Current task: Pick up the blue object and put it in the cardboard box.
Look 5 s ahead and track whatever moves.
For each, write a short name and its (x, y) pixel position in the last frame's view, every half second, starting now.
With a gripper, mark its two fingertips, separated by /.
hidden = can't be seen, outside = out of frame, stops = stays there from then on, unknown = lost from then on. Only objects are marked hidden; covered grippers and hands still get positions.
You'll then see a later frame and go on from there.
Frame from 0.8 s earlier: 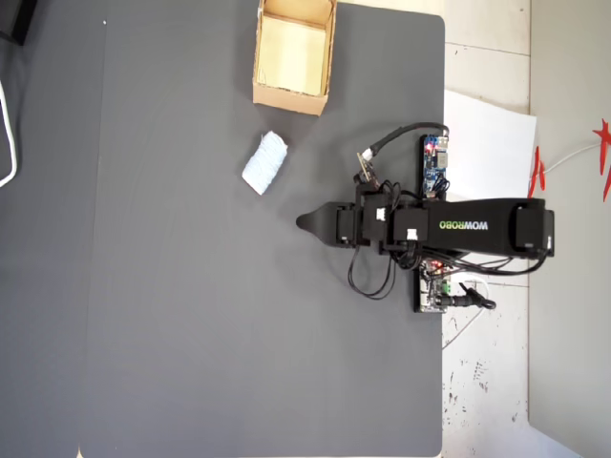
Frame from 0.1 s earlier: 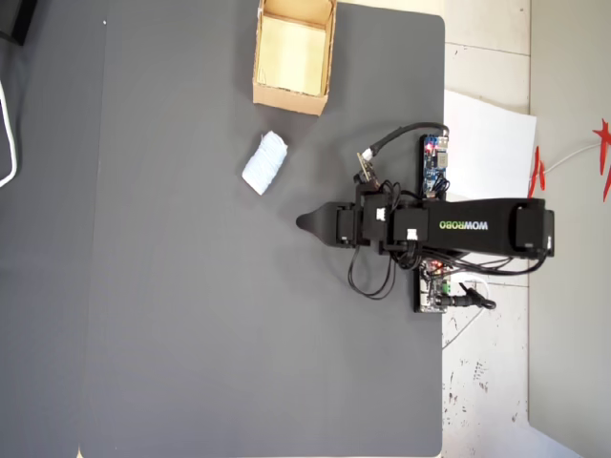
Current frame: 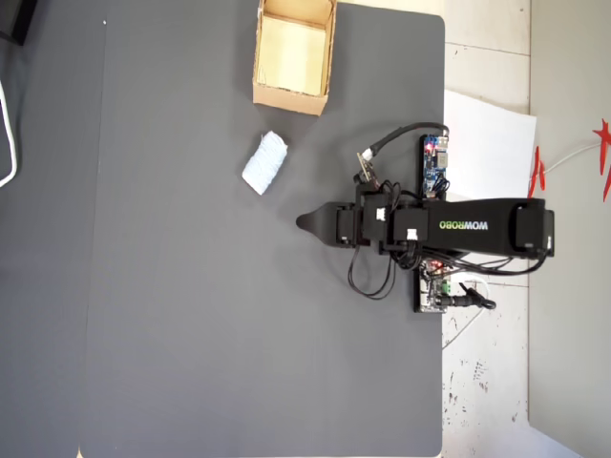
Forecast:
light blue spool of string: (264, 163) (264, 163) (264, 163) (264, 163) (264, 163) (264, 163) (264, 163) (264, 163) (264, 161) (266, 154) (269, 111)
black robot gripper: (297, 222)/(300, 223) (297, 222)/(300, 223) (297, 222)/(300, 223) (297, 222)/(300, 223) (296, 217)/(303, 224) (295, 208)/(308, 224) (280, 194)/(298, 217) (255, 167)/(278, 196) (247, 153)/(270, 181) (251, 147)/(272, 173) (256, 99)/(273, 132)

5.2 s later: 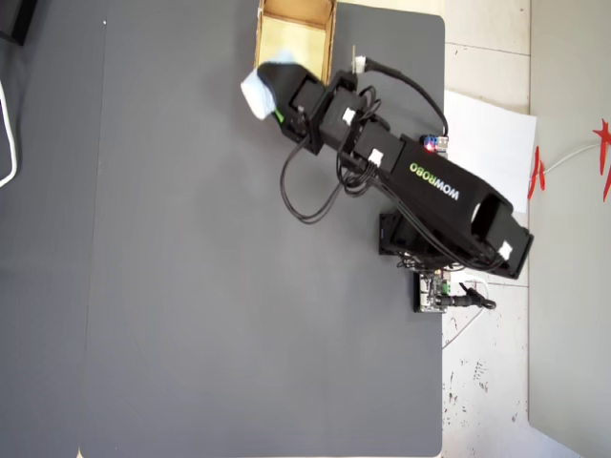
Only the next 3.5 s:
light blue spool of string: (270, 85) (293, 36) (289, 40) (294, 63) stops
black robot gripper: (259, 70)/(273, 108) (284, 17)/(290, 59) (285, 18)/(291, 62) (278, 83)/(286, 116) (287, 165)/(292, 178) (295, 208)/(297, 210) stops

